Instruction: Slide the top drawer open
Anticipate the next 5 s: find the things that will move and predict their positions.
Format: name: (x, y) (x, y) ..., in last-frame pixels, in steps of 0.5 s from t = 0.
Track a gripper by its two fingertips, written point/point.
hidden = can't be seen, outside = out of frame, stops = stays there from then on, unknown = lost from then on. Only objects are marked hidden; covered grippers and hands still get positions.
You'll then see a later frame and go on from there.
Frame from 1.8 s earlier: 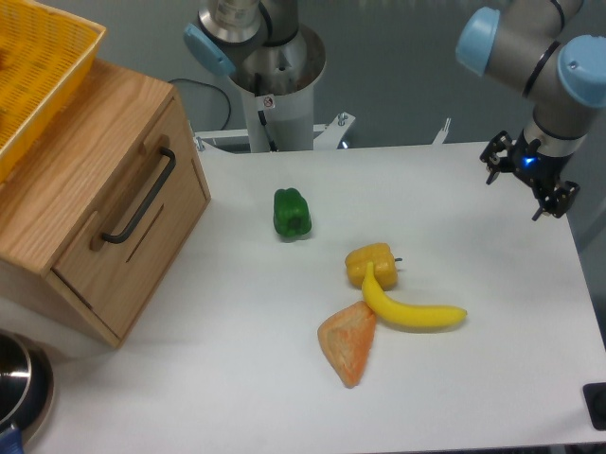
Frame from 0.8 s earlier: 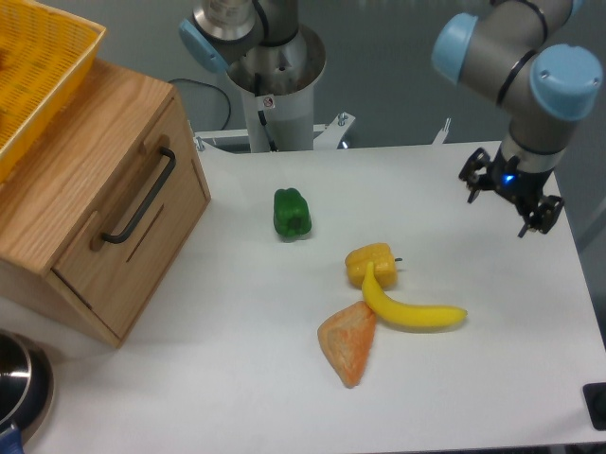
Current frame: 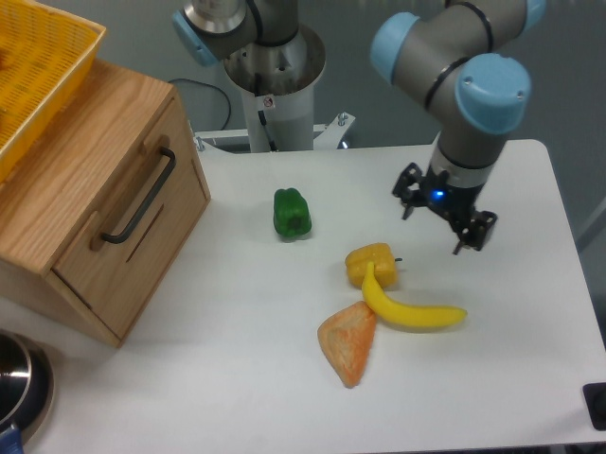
gripper: (456, 250)/(409, 219) (417, 235)/(376, 205) (339, 231)/(310, 210) (278, 225)/(276, 223) (266, 208)/(266, 208) (255, 200)/(253, 199) (230, 186)/(229, 185) (198, 178)/(195, 177) (179, 184)/(176, 182) (151, 181)/(148, 179) (135, 182)/(132, 180)

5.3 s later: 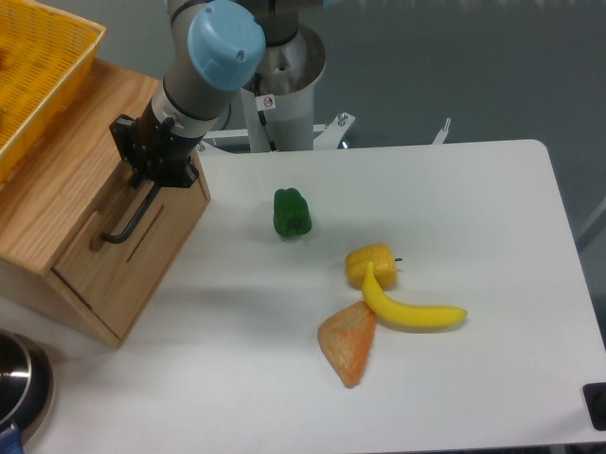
wooden drawer with black handle: (89, 192) (89, 192) (89, 192) (90, 193) (92, 193) (96, 195) (102, 198) (111, 201) (128, 208) (144, 215) (155, 219)
gripper: (136, 184)/(133, 182) (138, 190)/(136, 188) (139, 193)/(137, 191) (142, 197)/(140, 195) (144, 197)/(142, 195) (149, 198)/(147, 196) (155, 200)/(153, 198) (164, 203)/(162, 201) (184, 207)/(181, 206) (205, 210)/(202, 208) (214, 211)/(212, 209)

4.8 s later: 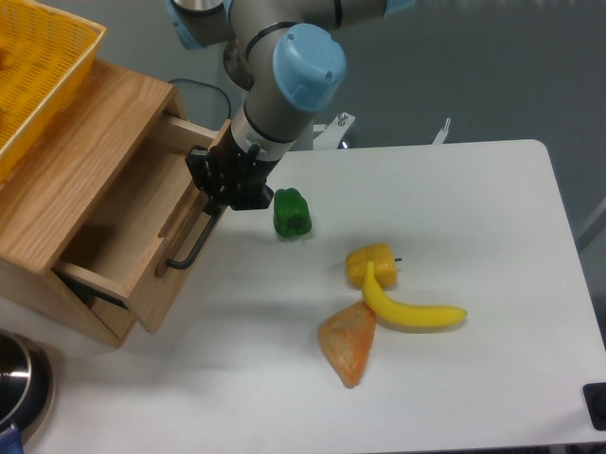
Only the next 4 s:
wooden drawer with black handle: (151, 218) (159, 221) (166, 224) stops
gripper: (210, 210)/(207, 209) (219, 211)/(216, 209) (227, 211)/(225, 210) (231, 212)/(229, 210) (231, 207)/(229, 205) (300, 218)/(293, 215) (391, 239)/(366, 227) (443, 250)/(389, 227) (462, 266)/(421, 230)

